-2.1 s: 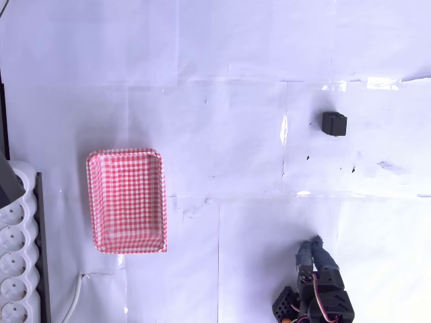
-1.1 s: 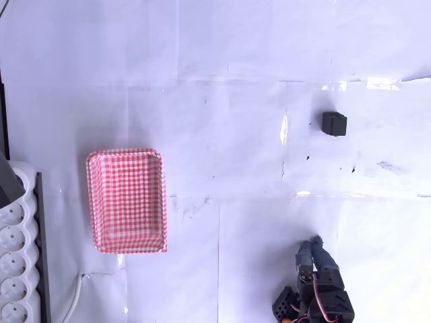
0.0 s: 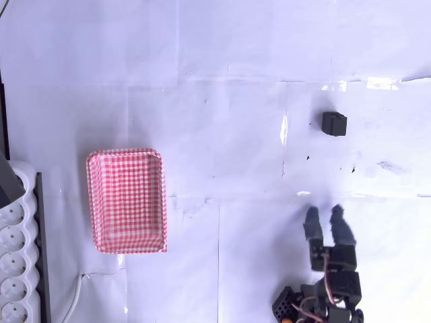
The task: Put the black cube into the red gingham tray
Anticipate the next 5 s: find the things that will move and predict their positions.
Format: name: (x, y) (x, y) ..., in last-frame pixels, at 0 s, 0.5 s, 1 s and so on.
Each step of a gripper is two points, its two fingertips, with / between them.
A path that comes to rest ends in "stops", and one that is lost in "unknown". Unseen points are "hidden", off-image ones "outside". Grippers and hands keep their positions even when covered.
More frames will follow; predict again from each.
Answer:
black cube: (334, 124) (334, 124) (334, 124) (334, 124) (334, 124) (334, 124) (334, 124) (333, 123) (334, 127) (264, 177) (155, 225)
robot gripper: (313, 208)/(337, 207) (281, 196)/(343, 186) (286, 168)/(353, 156) (292, 143)/(359, 132) (292, 130)/(358, 120) (292, 118)/(356, 108) (294, 112)/(351, 105) (313, 104)/(346, 103) (316, 113)/(343, 112) (243, 174)/(273, 168) (141, 230)/(168, 205)

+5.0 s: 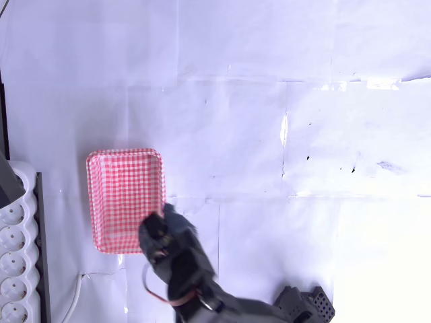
black cube: (155, 225) (137, 213) (122, 203) stops
robot gripper: (141, 230)/(168, 205) (125, 223)/(152, 196) (124, 218)/(149, 190) (181, 216)/(201, 196) (269, 219)/(282, 209) (322, 217)/(333, 214) (309, 237)/(318, 233) (308, 241)/(318, 237) stops

